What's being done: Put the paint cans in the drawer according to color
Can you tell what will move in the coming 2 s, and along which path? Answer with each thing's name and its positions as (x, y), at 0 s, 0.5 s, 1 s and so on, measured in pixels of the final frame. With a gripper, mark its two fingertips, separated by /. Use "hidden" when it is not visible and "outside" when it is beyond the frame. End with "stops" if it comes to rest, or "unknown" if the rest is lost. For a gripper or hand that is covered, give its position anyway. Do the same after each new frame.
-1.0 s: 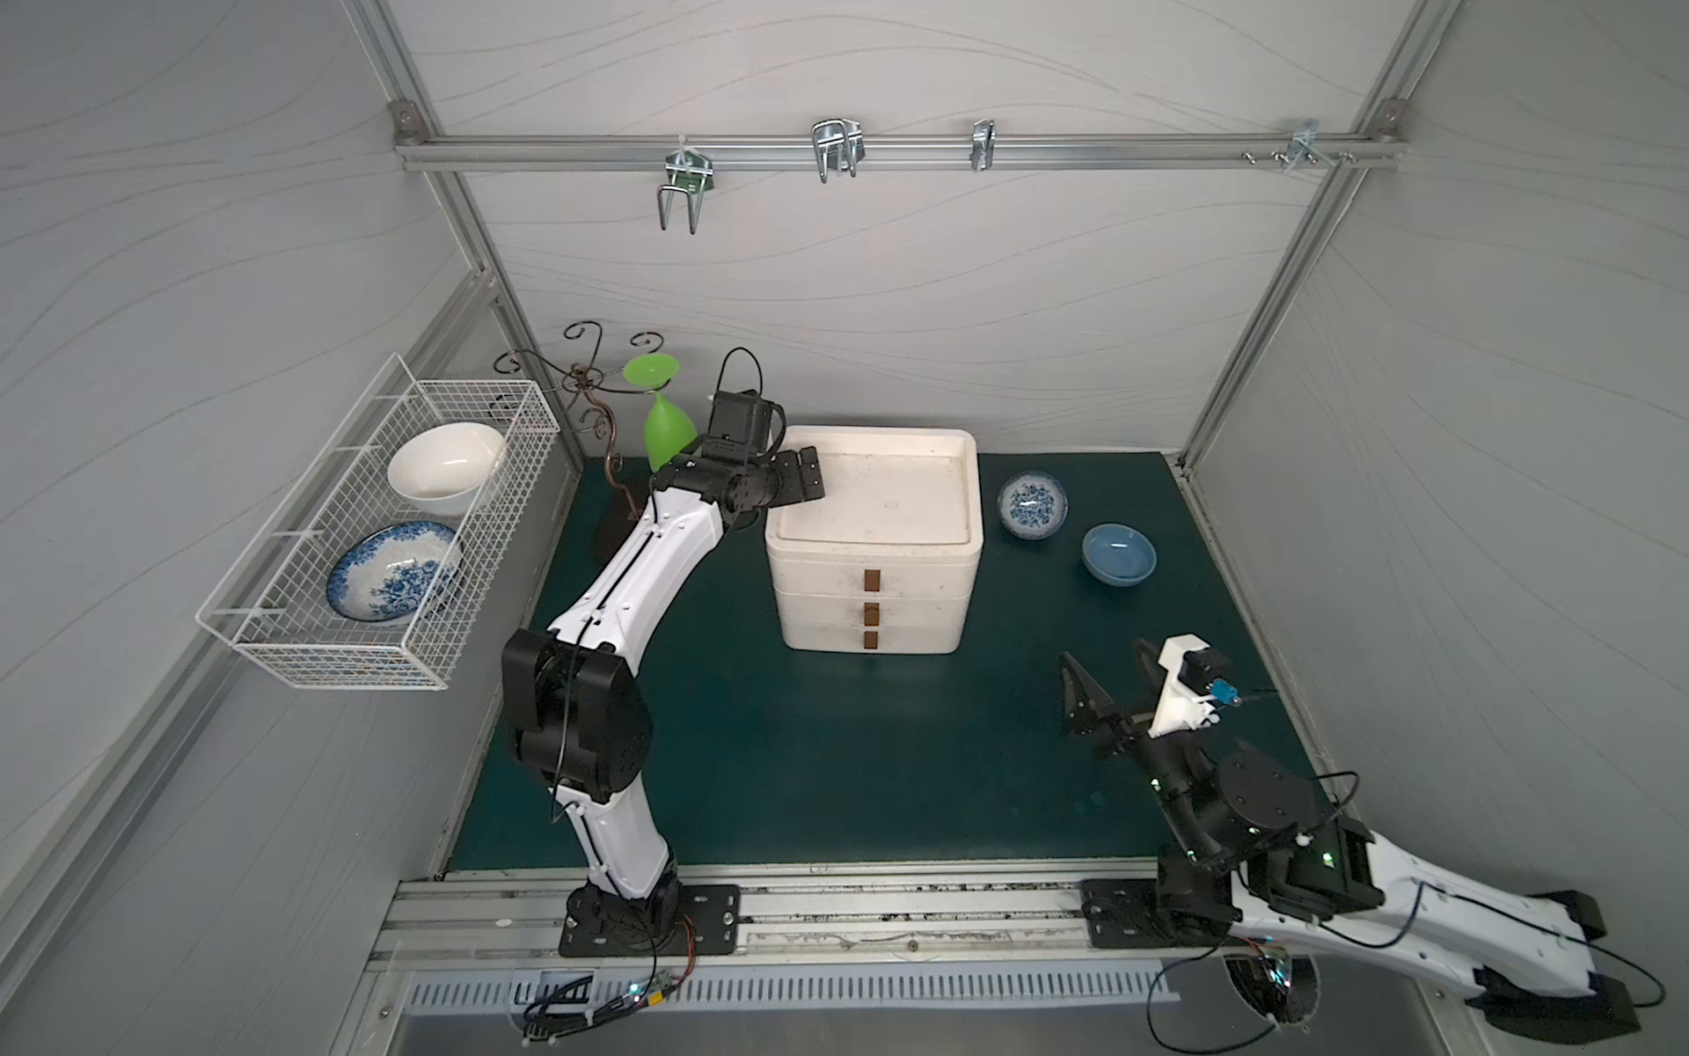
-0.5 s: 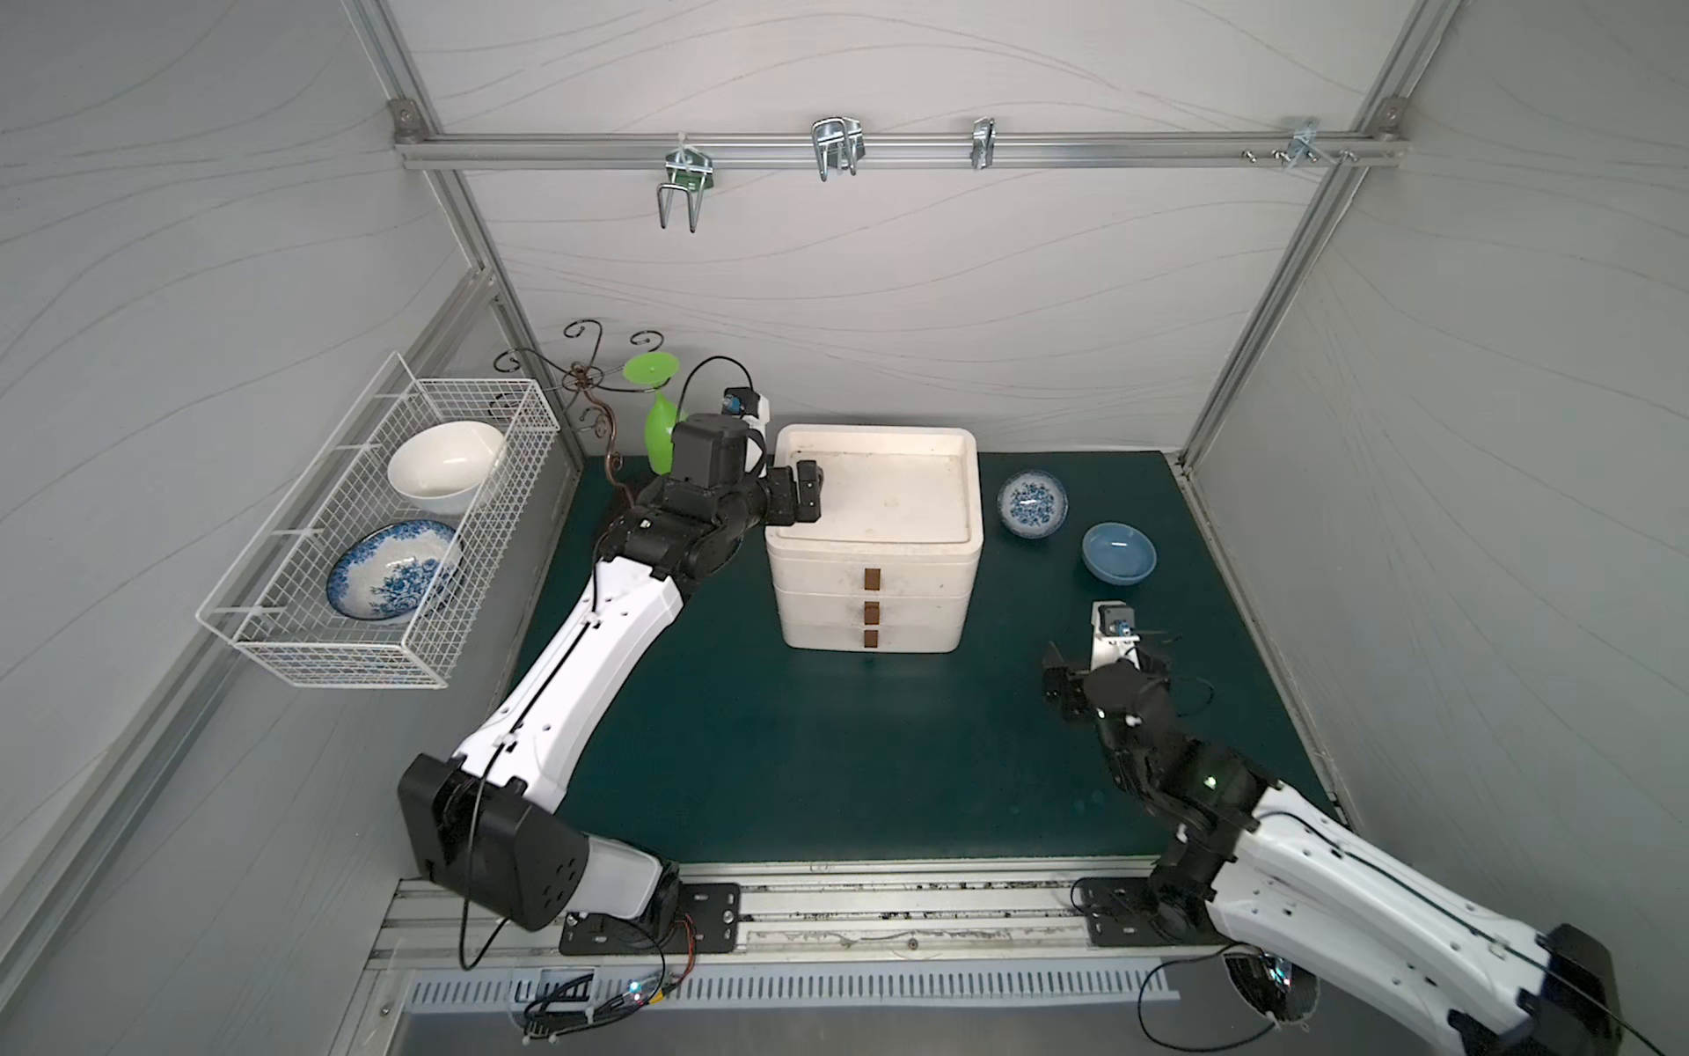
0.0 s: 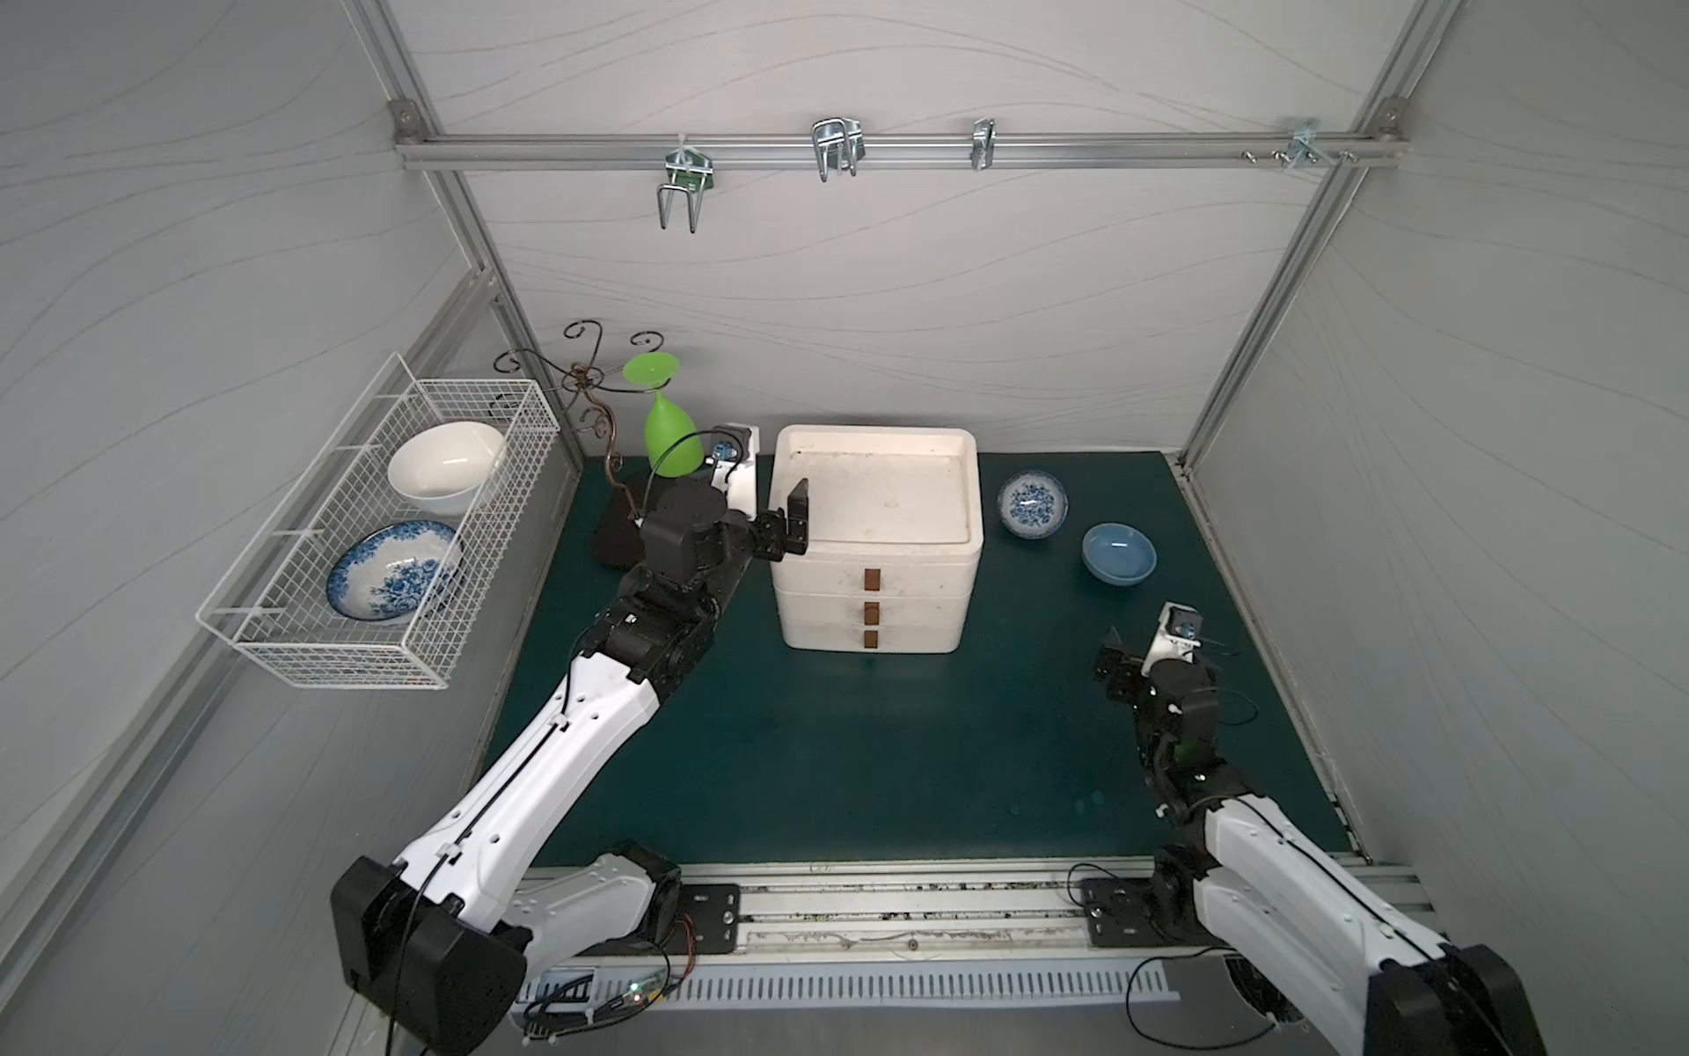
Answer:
left gripper: (802, 483)/(800, 549) (793, 482)/(794, 549) (785, 481)/(789, 549) (713, 532)/(725, 581) (714, 607)/(722, 647)
right gripper: (1101, 671)/(1114, 631) (1086, 650)/(1093, 612) (1072, 629)/(1072, 594) (1061, 628)/(1058, 597) (1061, 628)/(1058, 597)

